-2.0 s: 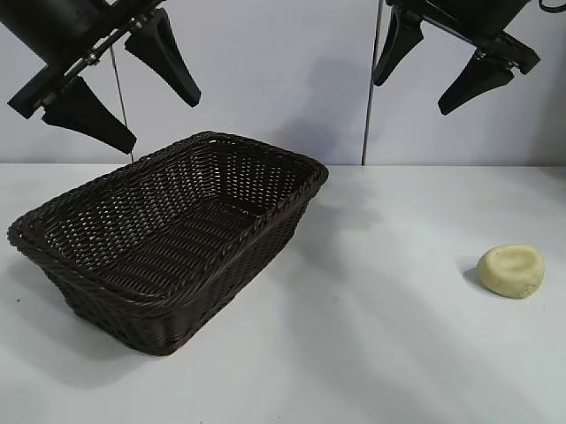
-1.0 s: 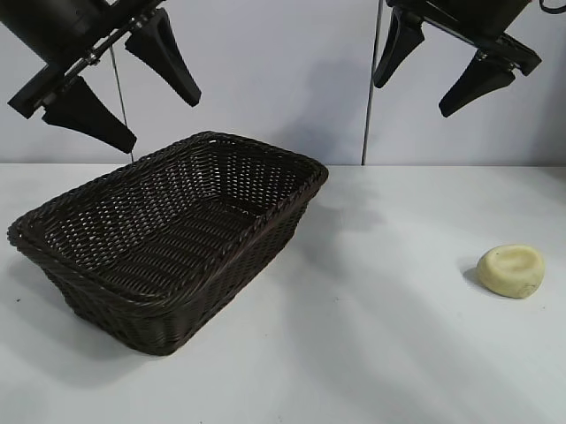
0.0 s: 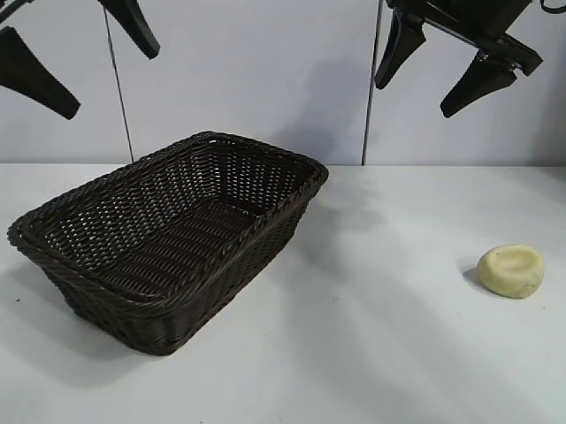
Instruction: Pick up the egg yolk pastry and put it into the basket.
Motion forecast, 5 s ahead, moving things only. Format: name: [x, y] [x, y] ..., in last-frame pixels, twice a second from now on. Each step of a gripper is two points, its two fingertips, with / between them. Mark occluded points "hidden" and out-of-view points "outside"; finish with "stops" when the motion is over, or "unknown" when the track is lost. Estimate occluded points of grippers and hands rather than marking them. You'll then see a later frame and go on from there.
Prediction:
dark wicker basket: [168, 240] [168, 240] [168, 240] [168, 240] [168, 240] [170, 241] [178, 246] [211, 222] [229, 207] [240, 210] [255, 228]
left gripper: [73, 115]/[155, 55] [1, 191]/[93, 126] [1, 257]/[81, 190] [8, 289]/[89, 218] [28, 311]/[97, 251] [44, 314]/[83, 274] [58, 300]/[73, 281] [80, 255]/[95, 244] [96, 216]/[111, 207] [123, 195]/[136, 190] [142, 206]/[155, 202]

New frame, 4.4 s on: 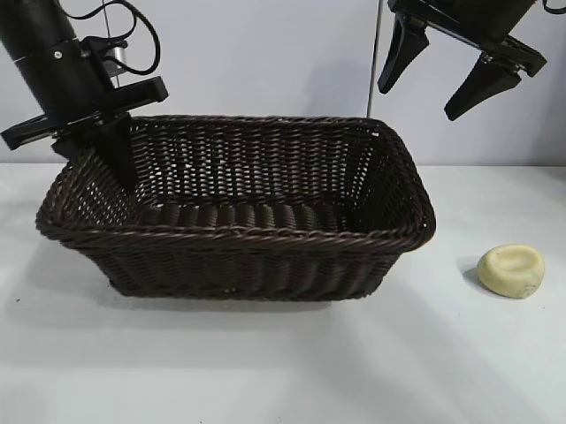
dark wicker basket: [237, 208] [252, 220] [264, 266] [256, 259] [248, 252] stops
left gripper: [119, 193]/[132, 189] [139, 199]/[152, 195] [151, 238]/[165, 236] [139, 235]/[166, 229] [128, 231]/[166, 222] [110, 184]/[158, 171] [91, 123]/[147, 106] [74, 59]/[136, 35] [103, 137]/[164, 99] [101, 164]/[163, 127] [101, 165]/[163, 127]
right gripper: [382, 91]/[449, 117] [382, 91]/[449, 117] [382, 91]/[449, 118] [382, 92]/[450, 119] [383, 93]/[450, 119] [383, 93]/[450, 119] [383, 93]/[451, 120] [383, 94]/[451, 120] [383, 94]/[451, 120] [383, 94]/[451, 121] [414, 105]/[485, 130]

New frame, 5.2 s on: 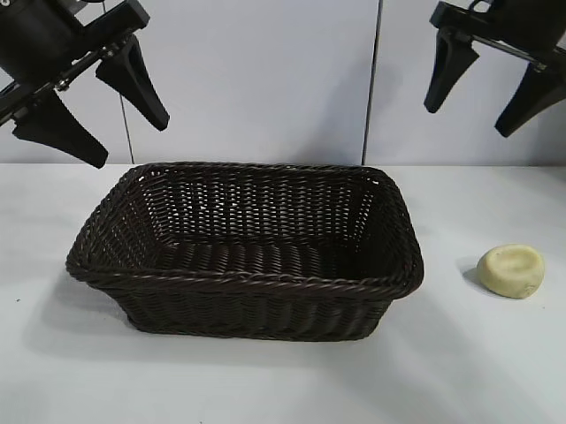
yellow egg yolk pastry: [510, 270] [510, 270] [510, 270] [512, 270] [512, 249] [508, 181] [508, 106] [428, 98] [340, 122] [303, 163] [296, 206]
right gripper: [430, 110]/[501, 134] [476, 166]/[542, 188] [493, 217]/[561, 238] [482, 253]/[549, 266] [490, 248]/[537, 241] [487, 181]/[534, 170] [486, 106]/[537, 93] [405, 99]/[457, 82] [317, 125]/[368, 103] [292, 139]/[346, 121] [307, 129]/[365, 125]

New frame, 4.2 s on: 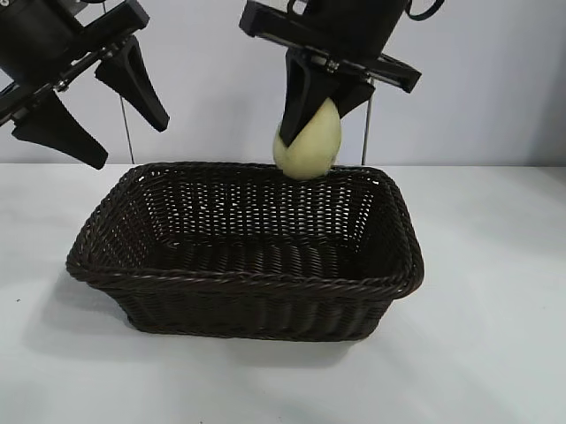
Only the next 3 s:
yellow egg yolk pastry: [307, 140] [300, 184] [292, 227] [285, 270] stops
right gripper: [285, 144]/[336, 119] [300, 134]/[355, 123] [314, 124]/[374, 126] [329, 114]/[393, 130] [417, 94]/[483, 112] [435, 111]/[502, 128] [436, 113]/[503, 131]

